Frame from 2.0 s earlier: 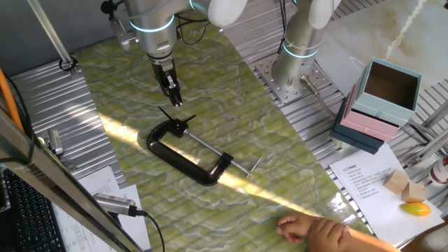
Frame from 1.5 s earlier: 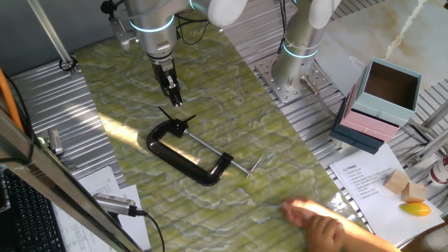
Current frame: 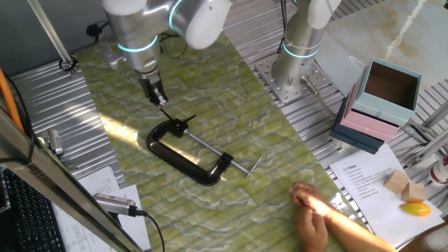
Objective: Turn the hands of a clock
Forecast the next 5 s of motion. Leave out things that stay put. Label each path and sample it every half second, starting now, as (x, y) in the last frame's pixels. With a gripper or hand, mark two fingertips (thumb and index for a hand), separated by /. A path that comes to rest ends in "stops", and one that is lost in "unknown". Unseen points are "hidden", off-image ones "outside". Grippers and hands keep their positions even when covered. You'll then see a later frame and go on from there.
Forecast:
human hand on the left: (318, 213)/(307, 204) (317, 210)/(309, 202) (317, 209)/(310, 202) (317, 209)/(310, 202) (316, 210)/(309, 203) (315, 211)/(308, 204) (313, 211)/(306, 206) (304, 205)/(294, 197) (239, 155)/(215, 143) (178, 67)/(138, 61) (179, 63)/(141, 61)
human hand on the right: (296, 200)/(291, 191) (300, 197)/(295, 185) (298, 196)/(294, 185) (298, 197)/(293, 187) (297, 198)/(292, 188) (296, 200)/(291, 189) (296, 201)/(291, 190) (302, 206)/(298, 196) (312, 216)/(309, 206) stops
gripper: (157, 106)/(157, 106) (154, 112)/(154, 112) (152, 116)/(152, 116) (153, 119)/(153, 119) (155, 118)/(155, 118) (157, 116)/(157, 116) (161, 115)/(161, 115) (164, 115)/(164, 115) (166, 114)/(166, 114) (170, 110)/(170, 110) (173, 109)/(173, 109)

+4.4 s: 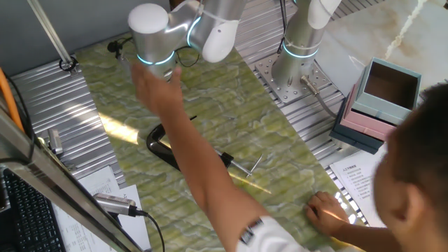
human hand on the left: (178, 68)/(137, 62) (179, 64)/(140, 61) (181, 59)/(143, 61) (182, 55)/(146, 60) (184, 55)/(148, 60) (184, 52)/(148, 57) (186, 56)/(150, 59) stops
gripper: (169, 111)/(169, 111) (172, 109)/(172, 109) (174, 108)/(174, 108) (175, 108)/(175, 108) stops

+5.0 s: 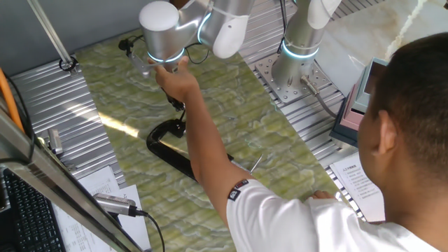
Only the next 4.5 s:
black clock hand: (183, 113) (183, 113) (183, 113) (184, 114) (186, 116) (187, 118) (189, 120) stops
human hand on the left: (185, 57)/(148, 60) (183, 55)/(147, 59) (182, 55)/(146, 59) (186, 58)/(149, 61) (190, 60)/(154, 63) (193, 63)/(156, 66) (195, 65)/(159, 69) (196, 66)/(160, 70) (188, 64)/(158, 66) (180, 63)/(157, 62)
gripper: (178, 109)/(178, 109) (177, 107)/(177, 107) (176, 107)/(176, 107) (179, 110)/(179, 110) (183, 112)/(183, 112) (186, 115)/(186, 115) (188, 117)/(188, 117) (187, 115)/(187, 115) (179, 108)/(179, 108) (163, 105)/(163, 105)

